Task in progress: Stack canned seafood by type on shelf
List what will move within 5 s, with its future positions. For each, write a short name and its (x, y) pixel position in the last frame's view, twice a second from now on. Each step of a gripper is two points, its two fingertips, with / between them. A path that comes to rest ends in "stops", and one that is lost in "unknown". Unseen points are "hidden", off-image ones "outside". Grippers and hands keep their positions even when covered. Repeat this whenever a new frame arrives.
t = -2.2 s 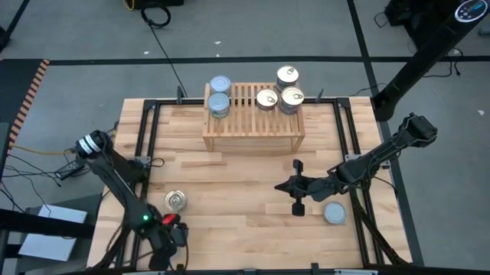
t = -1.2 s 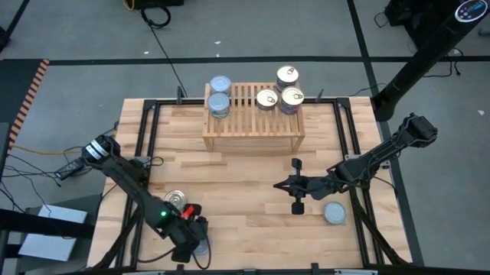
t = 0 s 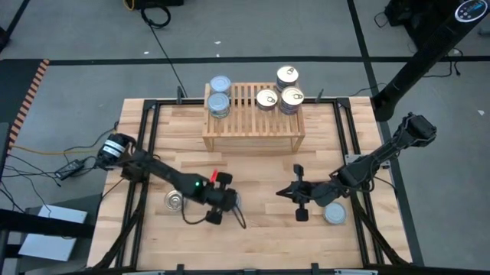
blue-topped tuna can: (231, 201) hidden (235, 194) (236, 194) (241, 198) (245, 182) (252, 163) (256, 154) stops
robot's left gripper: (230, 199)/(230, 199) (233, 186)/(233, 187) (228, 179)/(229, 184) (230, 182)/(230, 184) (239, 187)/(239, 187) (237, 186)/(237, 186) (238, 187)/(238, 187) (239, 183)/(239, 183) (234, 181)/(234, 181) stops
robot's right gripper: (277, 194)/(277, 194) (278, 197)/(278, 196) (278, 197)/(278, 196) (278, 197)/(278, 196) (276, 211)/(276, 210) (256, 211)/(256, 210) (255, 198)/(255, 198) (259, 180)/(261, 176) (249, 169)/(262, 158) (249, 158)/(264, 150) (250, 155)/(262, 149)

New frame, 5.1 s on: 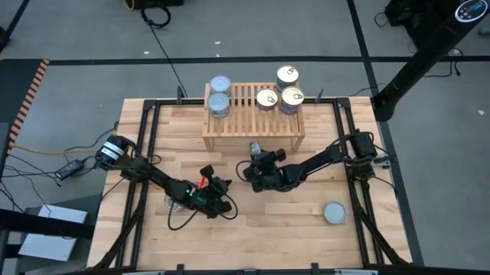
blue-topped tuna can: (255, 150) (249, 170) (247, 155) (246, 140) (246, 129) (247, 125) (248, 121) stops
robot's right gripper: (252, 155)/(261, 150) (249, 175)/(252, 168) (245, 168)/(247, 160) (246, 142)/(246, 135) (249, 138)/(248, 131) (250, 133)/(249, 126) (251, 129)/(250, 122) stops

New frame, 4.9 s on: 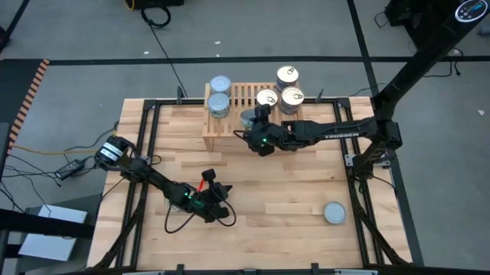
blue-topped tuna can: (250, 119) (250, 115) (248, 114) (246, 114) (246, 114) (247, 114) (246, 113) (244, 107) (244, 104) stops
robot's right gripper: (253, 127)/(252, 120) (253, 123)/(252, 116) (250, 120)/(250, 113) (247, 119)/(247, 108) (246, 121)/(247, 109) (246, 109)/(246, 108) (250, 113)/(250, 113) (246, 107)/(246, 107) (247, 101)/(248, 101) (247, 109)/(247, 108) (278, 176)/(278, 176)

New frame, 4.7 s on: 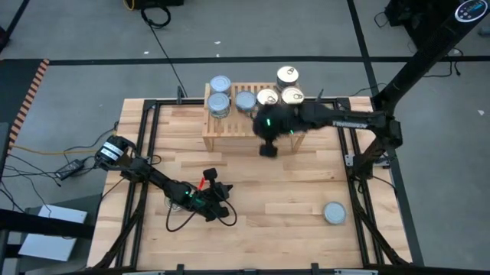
blue-topped tuna can: (335, 213) (335, 213) hidden hidden hidden (273, 199) hidden (273, 199) stops
robot's left gripper: (232, 185)/(233, 185) (236, 184)/(236, 184) (245, 199)/(245, 199) (246, 198)/(246, 198) (245, 192)/(245, 192) (246, 191)/(246, 191) (246, 190)/(246, 190) (248, 181)/(248, 181) (263, 186)/(263, 186) (270, 185)/(270, 185) (270, 186)/(270, 186)
robot's right gripper: (257, 134)/(257, 134) (298, 201)/(298, 200) (332, 216)/(332, 216) (317, 212)/(317, 212) (281, 203)/(281, 203) (268, 204)/(268, 204) (266, 207)/(266, 207) (275, 208)/(275, 208) (284, 219)/(283, 218) (280, 208)/(280, 207) (277, 207)/(277, 206)

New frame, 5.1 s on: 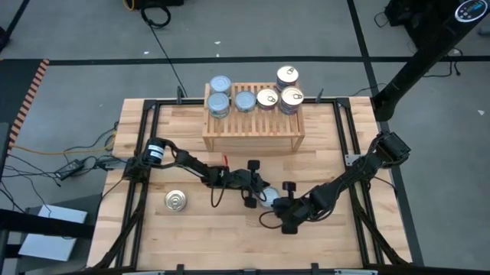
blue-topped tuna can: (269, 197) (265, 196) (259, 196) stops
robot's left gripper: (269, 186)/(269, 186) (266, 187)/(266, 187) (262, 187)/(262, 187) (259, 186)/(259, 186) (257, 185)/(257, 185) (257, 184)/(257, 184) (245, 182)/(245, 182) (242, 196)/(242, 203) (247, 190)/(251, 206) (246, 186)/(252, 200) (249, 189)/(252, 198)
robot's right gripper: (275, 207)/(275, 206) (272, 204)/(272, 203) (268, 198)/(268, 198) (265, 195)/(265, 194) (264, 195)/(264, 194) (264, 197)/(265, 191) (263, 200)/(263, 188) (269, 205)/(270, 192) stops

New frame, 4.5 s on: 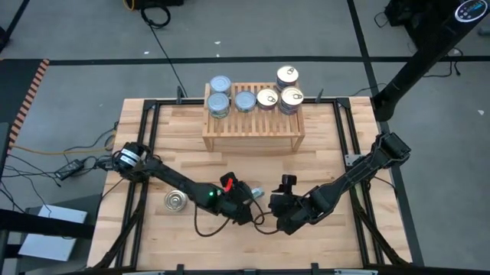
blue-topped tuna can: (256, 195) (257, 195) (258, 196) (256, 192) (254, 191) (254, 192) hidden hidden hidden hidden (252, 111)
robot's left gripper: (246, 186)/(252, 200) (249, 189)/(252, 198) (251, 189)/(252, 197) (252, 185)/(252, 191) (252, 191)/(248, 202) (259, 188)/(251, 198) (261, 182)/(252, 193) (259, 184)/(251, 193) (255, 182)/(251, 187) (255, 150)/(253, 158) (243, 96)/(244, 103)
robot's right gripper: (272, 204)/(273, 192) (272, 204)/(273, 191) (273, 206)/(274, 194) (276, 207)/(277, 195) (271, 210)/(273, 196) (273, 214)/(276, 197) (275, 213)/(278, 197) (276, 213)/(278, 197) (279, 213)/(281, 198) (285, 214)/(287, 199) (285, 213)/(287, 199)

